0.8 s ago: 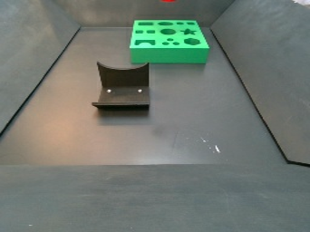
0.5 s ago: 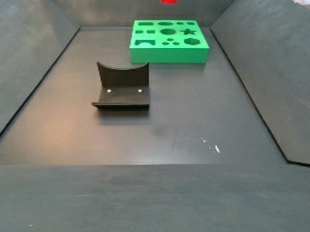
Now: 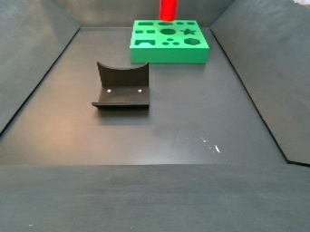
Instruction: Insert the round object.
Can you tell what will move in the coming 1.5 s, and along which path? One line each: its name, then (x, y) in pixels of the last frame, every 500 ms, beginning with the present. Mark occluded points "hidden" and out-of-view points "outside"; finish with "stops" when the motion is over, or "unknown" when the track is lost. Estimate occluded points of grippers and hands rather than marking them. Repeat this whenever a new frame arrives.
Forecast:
red cylinder peg: (168, 10) (169, 15) (171, 16) (172, 17)

